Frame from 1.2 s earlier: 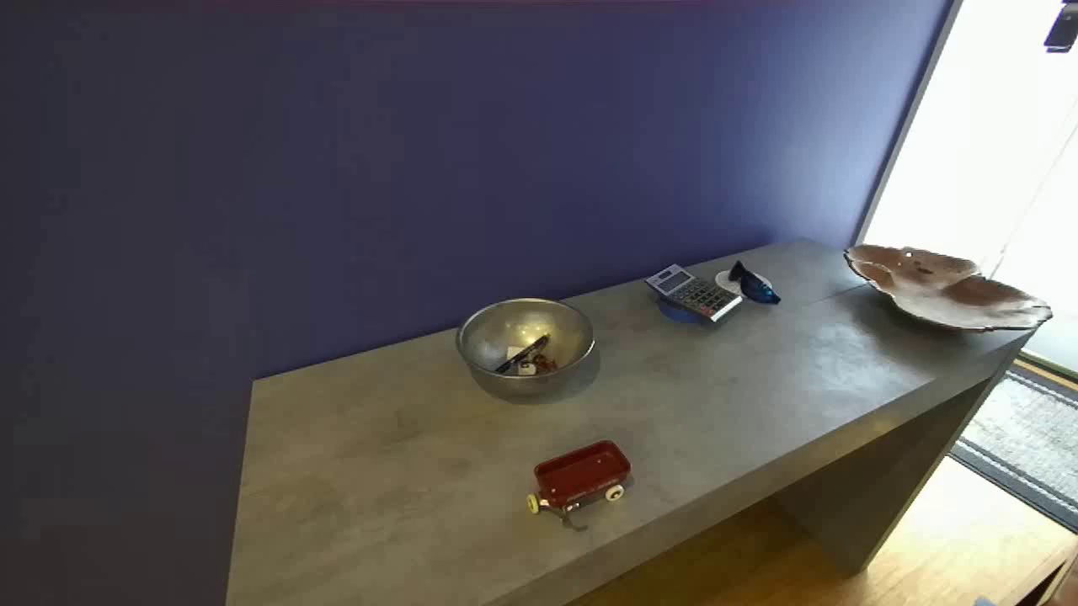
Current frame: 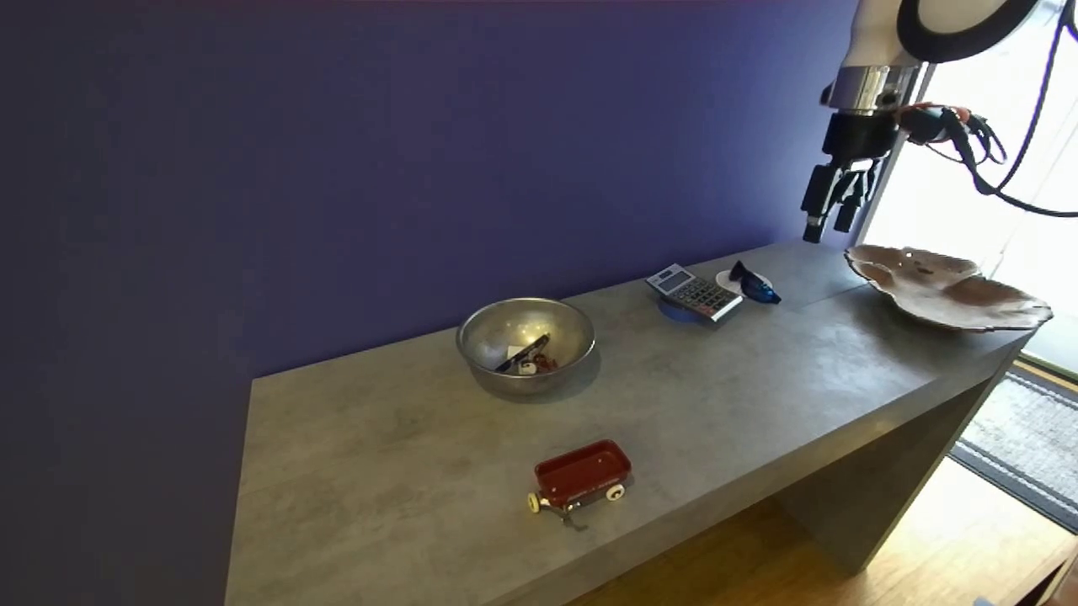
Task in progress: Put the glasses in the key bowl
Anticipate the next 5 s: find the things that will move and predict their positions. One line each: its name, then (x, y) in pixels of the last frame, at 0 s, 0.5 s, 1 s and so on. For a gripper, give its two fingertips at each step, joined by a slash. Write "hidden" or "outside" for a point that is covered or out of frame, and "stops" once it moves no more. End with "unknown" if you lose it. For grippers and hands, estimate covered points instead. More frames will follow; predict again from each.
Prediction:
blue-lensed sunglasses: (755, 283) (755, 283) (755, 283) (755, 283) (755, 283) (755, 282) (760, 276) (785, 251) (866, 218) (897, 213) (897, 230)
black two-finger gripper: (810, 241)/(841, 231) (782, 246)/(813, 241) (754, 252)/(786, 252) (731, 257)/(764, 262) (731, 263)/(761, 269) (735, 271)/(747, 274) (740, 264)/(747, 267) (768, 240)/(775, 241) (854, 207)/(858, 206) (887, 201)/(890, 200) (887, 219)/(891, 217)

